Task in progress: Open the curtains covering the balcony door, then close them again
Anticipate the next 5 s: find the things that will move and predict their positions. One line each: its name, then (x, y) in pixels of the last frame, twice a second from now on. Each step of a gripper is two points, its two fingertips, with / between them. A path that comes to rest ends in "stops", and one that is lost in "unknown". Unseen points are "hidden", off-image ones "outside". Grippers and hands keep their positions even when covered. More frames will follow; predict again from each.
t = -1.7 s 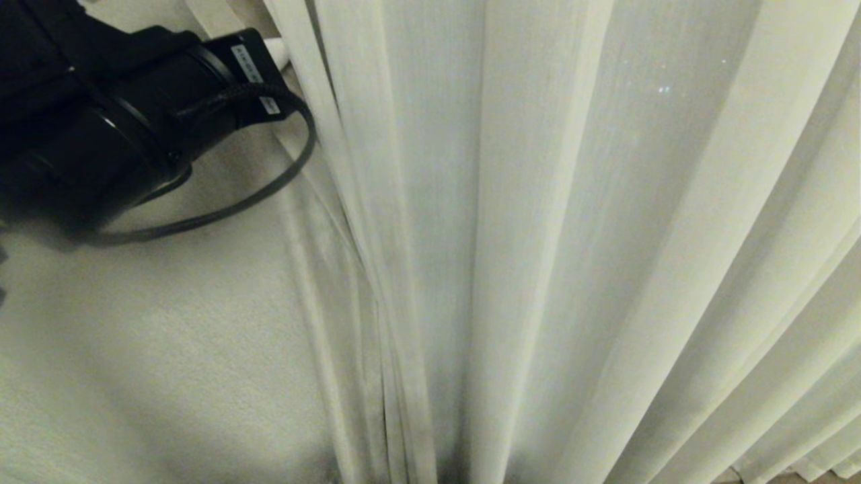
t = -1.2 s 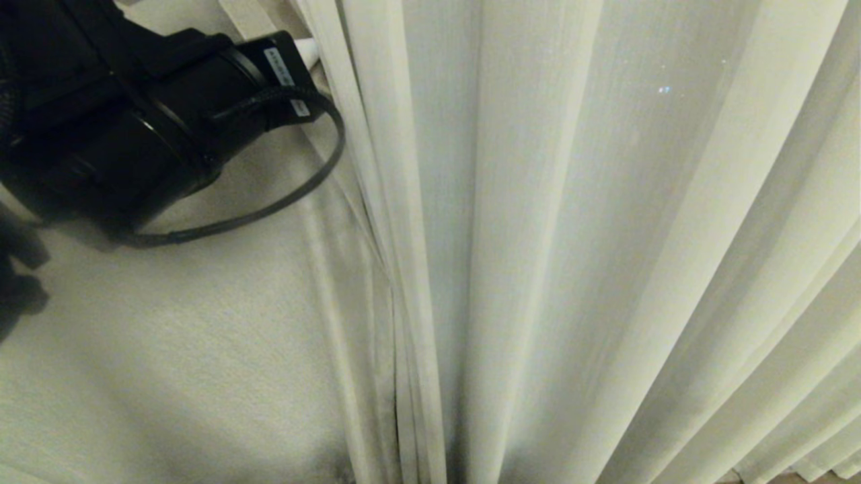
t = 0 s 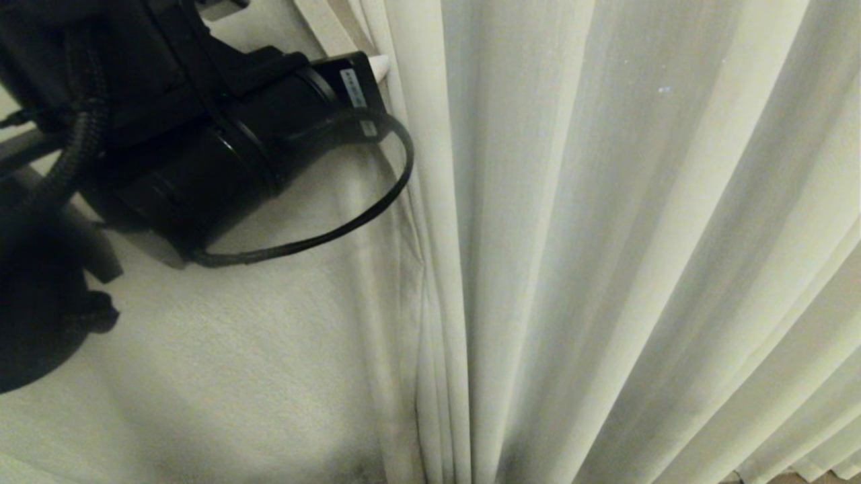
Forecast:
beige heavy curtain: (210, 251) (218, 249) (226, 247) (233, 245) (210, 253) (180, 263) (149, 273) (92, 362) (40, 428) (52, 393) (88, 322)
white sheer curtain: (632, 235) (642, 236) (652, 238) (660, 239) (635, 234) (601, 227) (567, 220) (498, 227) (445, 233) (464, 228) (499, 224)
left gripper: (414, 59)/(398, 52) (444, 63)/(427, 56) (467, 73)/(451, 65) (481, 91)/(466, 81) (429, 97)/(411, 91) (360, 102)/(338, 100) (290, 106)/(265, 108) (171, 220)/(133, 219) (54, 354)/(22, 346) (45, 443)/(38, 431) outside

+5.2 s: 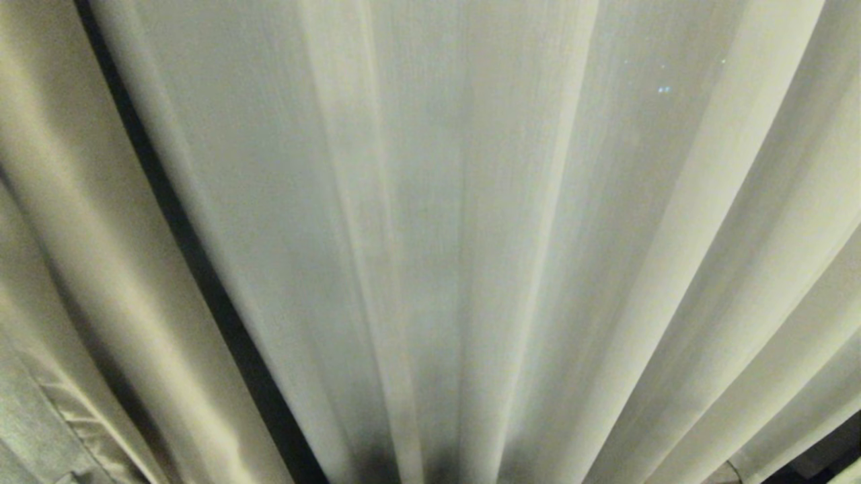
beige heavy curtain: (102, 288) (169, 267) (235, 245) (288, 231) (313, 229) (328, 229) (325, 229) (324, 230) (295, 233) (266, 237) (246, 239)
beige heavy curtain: hidden hidden hidden (830, 452) (816, 437) (796, 399) (759, 307) (746, 280) (722, 261) (696, 251) (678, 245)
white sheer curtain: (514, 223) (584, 229) (653, 235) (707, 240) (731, 244) (729, 230) hidden hidden hidden hidden hidden

